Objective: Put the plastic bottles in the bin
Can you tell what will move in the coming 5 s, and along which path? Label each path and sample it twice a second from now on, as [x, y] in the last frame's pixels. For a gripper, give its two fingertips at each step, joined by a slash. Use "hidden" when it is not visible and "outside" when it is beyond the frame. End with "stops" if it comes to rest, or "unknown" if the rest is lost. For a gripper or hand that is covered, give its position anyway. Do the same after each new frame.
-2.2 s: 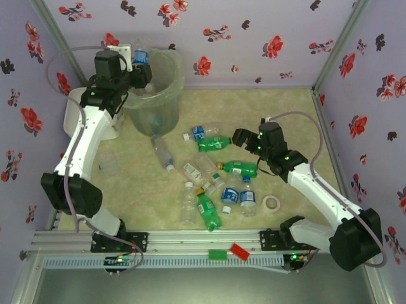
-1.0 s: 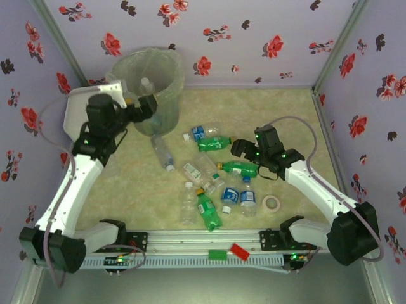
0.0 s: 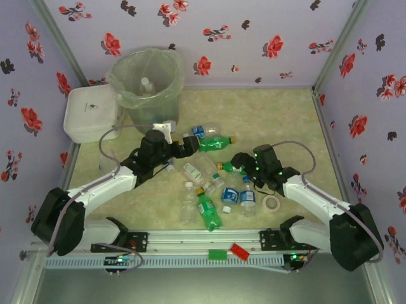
green bottle with yellow cap: [239, 168] [237, 163] [238, 164] [239, 165] [233, 136] [223, 129] [222, 129] [215, 123] [183, 95] [151, 67] [136, 60]
robot's left gripper: [181, 141]/[198, 139] [181, 141]/[198, 139] [181, 141]/[198, 139] [182, 139]/[199, 137] [186, 142]/[203, 141] [207, 135]/[219, 139] [215, 139]/[224, 144] [218, 139]/[225, 142] [201, 129]/[209, 131] [164, 86]/[175, 88] [136, 70]/[147, 69]
robot's right gripper: [235, 162]/[250, 175] [233, 154]/[249, 167] [237, 154]/[249, 166] [241, 154]/[248, 163] [236, 125]/[242, 132] [221, 115]/[228, 119] [214, 120]/[221, 123] [215, 118]/[225, 122] [230, 107]/[247, 114] [242, 129]/[261, 137] [243, 138]/[262, 146]

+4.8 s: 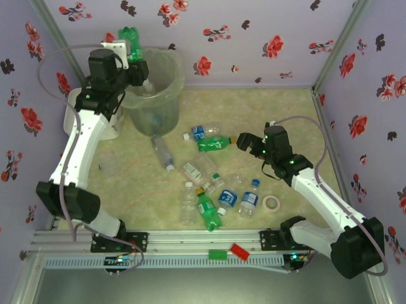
green bottle with yellow cap: [132, 51] [141, 73] hidden hidden hidden hidden hidden hidden hidden hidden hidden
water bottle with blue cap: [250, 199] [250, 199] [250, 199] [250, 199] [250, 199] [250, 199] [249, 199] [246, 196] [245, 195] [244, 183] [228, 151]
robot's left gripper: [132, 64]/[144, 64] [138, 83]/[148, 82] [132, 83]/[152, 81] [138, 61]/[164, 63] [187, 106]/[208, 112] [188, 139]/[208, 142] [188, 141]/[207, 143] [186, 142]/[205, 142] [179, 142]/[198, 140] [182, 139]/[200, 138] [200, 143]/[216, 146]
robot's right gripper: [242, 139]/[262, 146] [246, 137]/[265, 145] [247, 138]/[267, 147] [246, 144]/[265, 153] [251, 159]/[272, 168] [249, 188]/[263, 195] [246, 187]/[257, 194] [244, 186]/[255, 193] [241, 188]/[255, 195] [239, 176]/[250, 181] [226, 137]/[235, 141]

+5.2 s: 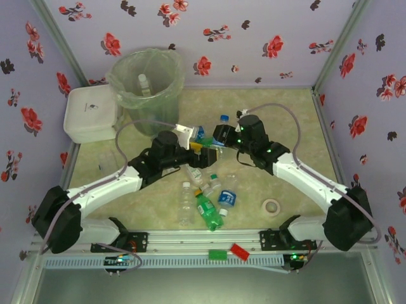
water bottle with blue cap: [219, 138] [212, 136] [209, 137] [199, 133] [179, 97] [152, 66] [153, 76] [158, 84] stops
robot's left gripper: [202, 146]/[218, 152] [202, 147]/[218, 153] [204, 146]/[218, 152] [199, 143]/[209, 146] [187, 119]/[198, 122] [149, 77]/[162, 77] [145, 86]/[162, 83] [139, 76]/[161, 73] [139, 90]/[162, 88] [138, 133]/[158, 126] [145, 157]/[165, 150]
robot's right gripper: [216, 131]/[224, 134] [208, 128]/[216, 130] [204, 129]/[211, 132] [198, 121]/[212, 126] [218, 114]/[237, 121] [224, 134]/[243, 141] [227, 137]/[246, 144] [227, 135]/[248, 141] [226, 135]/[246, 141] [230, 138]/[251, 145] [234, 152]/[254, 158]

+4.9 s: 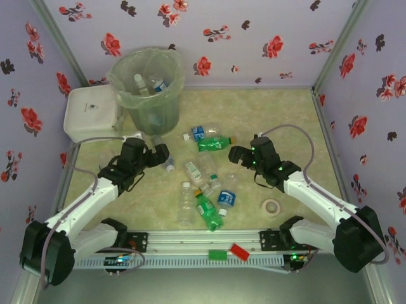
clear unlabelled bottle: [162, 153] [162, 153] [162, 153] [150, 151] [138, 149] [124, 109] [136, 61] [140, 62] [142, 63] hidden hidden
robot's left gripper: [144, 155]/[164, 148] [149, 159]/[170, 152] [153, 159]/[171, 152] [149, 163]/[161, 159] [138, 160]/[148, 156] [112, 135]/[123, 130] [133, 77]/[146, 74] [138, 72]/[150, 70] [135, 77]/[154, 71] [133, 71]/[155, 64] [150, 110]/[169, 106]
robot's right gripper: [234, 152]/[254, 158] [231, 149]/[251, 156] [228, 149]/[247, 155] [221, 147]/[240, 152] [211, 136]/[229, 142] [214, 142]/[232, 145] [217, 143]/[235, 147] [226, 147]/[245, 150] [231, 152]/[251, 156] [232, 157]/[252, 161] [218, 146]/[236, 154]

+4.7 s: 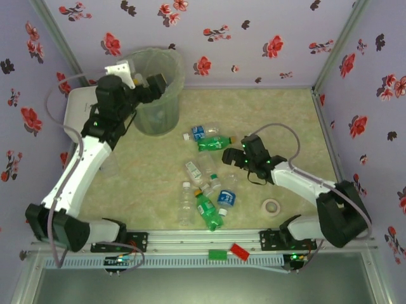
green bottle with yellow cap: [215, 143] [215, 143] [213, 138] [222, 139] [239, 147] [245, 152] [245, 152] [244, 153] [239, 146] [233, 137] [230, 134]
small blue-label bottle with white cap: [204, 132] [204, 132] [200, 125] [200, 124] [201, 127] [202, 130] stops
robot's left gripper: [138, 80]/[160, 76] [153, 125]/[172, 121] [173, 144]/[189, 138] [175, 142]/[192, 137] [186, 137]/[203, 133] [188, 134]/[205, 130] [189, 138]/[205, 134] [198, 141]/[213, 140] [212, 149]/[226, 152] [225, 148]/[238, 154] [228, 144]/[240, 149]
robot's right gripper: [227, 155]/[247, 161] [216, 142]/[230, 151] [213, 132]/[223, 143] [223, 132]/[233, 141] [238, 141]/[251, 151] [242, 148]/[254, 157] [243, 151]/[253, 158] [237, 151]/[248, 157] [233, 136]/[242, 142] [225, 129]/[233, 136] [225, 127]/[232, 134]

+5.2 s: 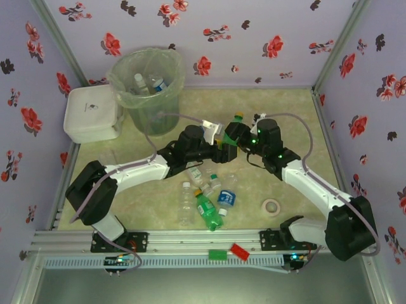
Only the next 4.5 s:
green bottle with yellow cap: [232, 135] [225, 130] [186, 82] [150, 64] [146, 78] [153, 87] stops
robot's left gripper: [227, 144]/[239, 148] [224, 142]/[233, 144] [191, 96]/[203, 98] [142, 74]/[155, 72] [138, 82]/[153, 77] [134, 78]/[155, 72] [170, 86]/[191, 87] [203, 111]/[222, 114] [205, 136]/[223, 135] [205, 141]/[223, 140]
robot's right gripper: [226, 128]/[233, 135] [232, 122]/[243, 134] [236, 127]/[250, 138] [241, 135]/[259, 146] [241, 137]/[259, 147] [242, 148]/[260, 158] [239, 173]/[258, 180] [235, 185]/[253, 191] [226, 192]/[244, 197] [225, 184]/[242, 190]

